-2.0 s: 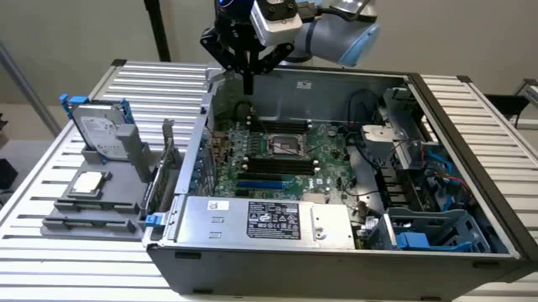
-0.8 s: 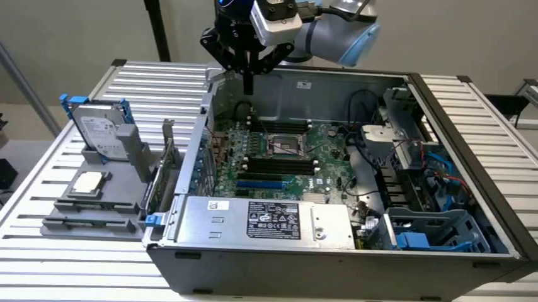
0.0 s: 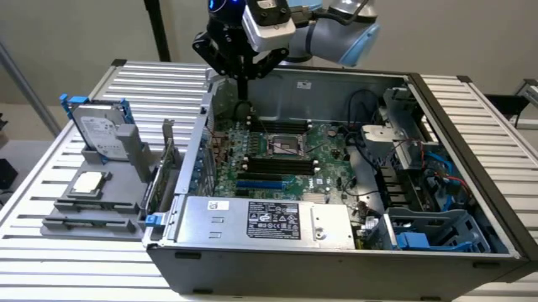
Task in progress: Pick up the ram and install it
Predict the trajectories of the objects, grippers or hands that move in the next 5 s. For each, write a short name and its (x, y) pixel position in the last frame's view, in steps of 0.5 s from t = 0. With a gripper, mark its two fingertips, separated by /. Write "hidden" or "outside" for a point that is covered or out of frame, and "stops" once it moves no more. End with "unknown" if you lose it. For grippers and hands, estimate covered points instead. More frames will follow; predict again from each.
gripper: (244, 94)/(244, 94) (235, 99)/(234, 99) (222, 103)/(222, 103) (206, 106)/(206, 106) (190, 108)/(190, 108) (174, 109)/(174, 109) (158, 110)/(157, 110) (141, 111)/(141, 111) (125, 111)/(125, 111) (109, 112)/(108, 112) (92, 112)/(92, 112)

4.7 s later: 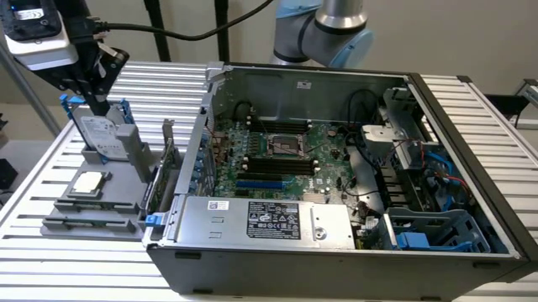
gripper: (102, 112)/(102, 112) (86, 112)/(85, 112) (69, 112)/(69, 112) (58, 116)/(58, 116) (51, 124)/(51, 124) (45, 130)/(45, 130) stops

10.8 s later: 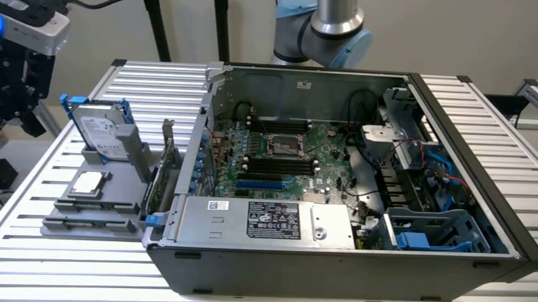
gripper: (37, 132)/(37, 132) (37, 132)/(36, 133) (36, 133)/(36, 133) (36, 133)/(35, 133) (35, 134)/(35, 134) (32, 140)/(31, 140) (30, 142)/(30, 143) (31, 142)/(30, 143) (37, 136)/(23, 150) (42, 139)/(25, 157) (45, 144)/(28, 162)

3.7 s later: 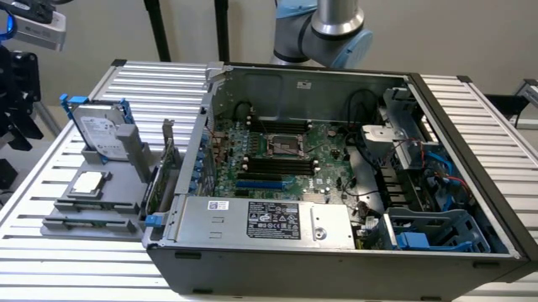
gripper: (32, 141)/(28, 145) (38, 138)/(25, 152) (43, 141)/(26, 159) (46, 146)/(30, 164) (49, 151)/(34, 169) (52, 155)/(37, 173) (55, 160)/(41, 178) (58, 164)/(44, 182) (61, 168)/(47, 186) (64, 172)/(50, 190) (66, 176)/(54, 194)

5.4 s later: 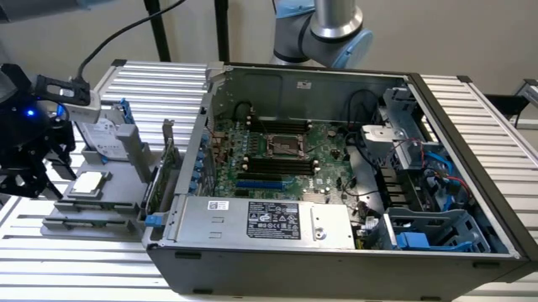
gripper: (68, 179)/(56, 197) (71, 182)/(59, 200) (74, 186)/(62, 203) (76, 189)/(65, 207) (78, 193)/(67, 210) (81, 196)/(70, 213) (83, 199)/(73, 216) (85, 202)/(75, 219) (88, 205)/(78, 222) (90, 209)/(81, 226) (93, 212)/(83, 229)

